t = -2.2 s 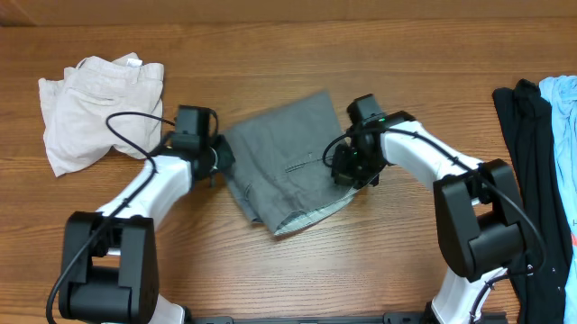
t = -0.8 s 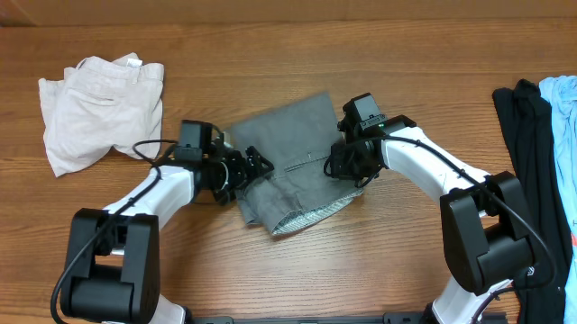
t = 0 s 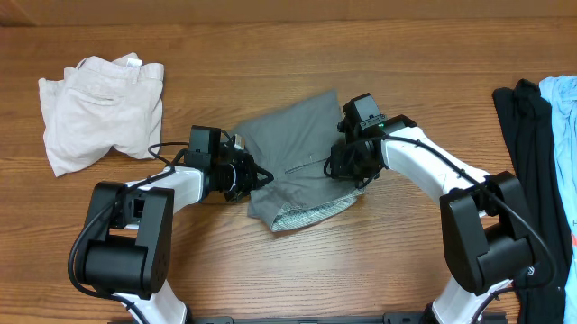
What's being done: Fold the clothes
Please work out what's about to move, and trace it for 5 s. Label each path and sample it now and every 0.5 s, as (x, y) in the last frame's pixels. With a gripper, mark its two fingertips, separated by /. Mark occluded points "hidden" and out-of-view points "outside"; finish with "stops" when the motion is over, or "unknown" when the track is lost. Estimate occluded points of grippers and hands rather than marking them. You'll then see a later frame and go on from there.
gray folded shorts: (298, 162) (289, 149) (208, 113) (124, 89) (118, 99) (112, 106) (113, 108) (119, 110) (116, 110) (110, 110) (108, 110)
robot's left gripper: (270, 180)/(271, 179) (269, 145)/(270, 144) (143, 1)/(144, 0) (110, 83)/(111, 82) (103, 139)/(106, 123) (83, 162)/(88, 130) (69, 96)/(69, 96) (110, 156)/(110, 156) (95, 129)/(101, 124) (123, 148)/(172, 142) (105, 197)/(164, 185)
robot's right gripper: (336, 175)/(336, 175) (342, 164)/(342, 164) (350, 141)/(350, 141) (356, 158)/(356, 158) (356, 157)/(356, 157) (355, 156)/(355, 156) (351, 143)/(351, 143) (348, 145)/(348, 145) (348, 146)/(348, 146) (350, 137)/(350, 137) (364, 145)/(412, 127)

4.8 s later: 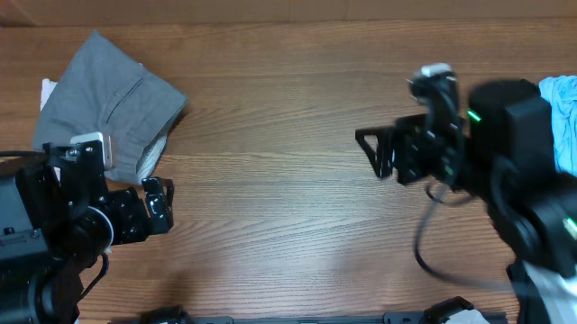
robot's left gripper: (111, 195)/(169, 185) (103, 197)/(163, 185) (103, 197)/(163, 185) (103, 197)/(163, 185) (103, 197)/(163, 185) (103, 197)/(163, 185) (103, 198)/(163, 185) (104, 197)/(164, 186) (101, 151)/(166, 150) (151, 175)/(205, 183) (163, 186)/(212, 192)
robot's right gripper: (358, 138)/(401, 124) (361, 157)/(409, 143) (410, 187)/(465, 164) (417, 176)/(472, 164) (391, 212)/(437, 199) (387, 202)/(431, 188) stops

